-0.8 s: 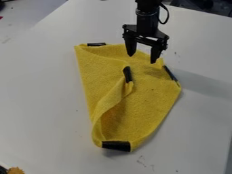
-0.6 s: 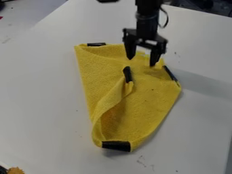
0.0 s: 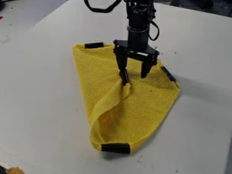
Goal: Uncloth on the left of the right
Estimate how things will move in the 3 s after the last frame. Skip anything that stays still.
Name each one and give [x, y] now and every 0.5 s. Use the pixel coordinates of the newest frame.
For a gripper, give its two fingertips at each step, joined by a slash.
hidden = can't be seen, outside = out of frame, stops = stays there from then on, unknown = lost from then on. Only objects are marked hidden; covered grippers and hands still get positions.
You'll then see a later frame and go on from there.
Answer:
yellow cloth with black tape: [124, 93] [123, 93] [123, 93] [123, 97] [123, 100] [115, 102] [106, 104]
black robot gripper: [123, 71]/[143, 77] [118, 74]/[139, 81] [114, 76]/[134, 83] [111, 72]/[123, 76] [108, 69]/[111, 69] [65, 85]/[68, 85] [33, 96]/[36, 96]

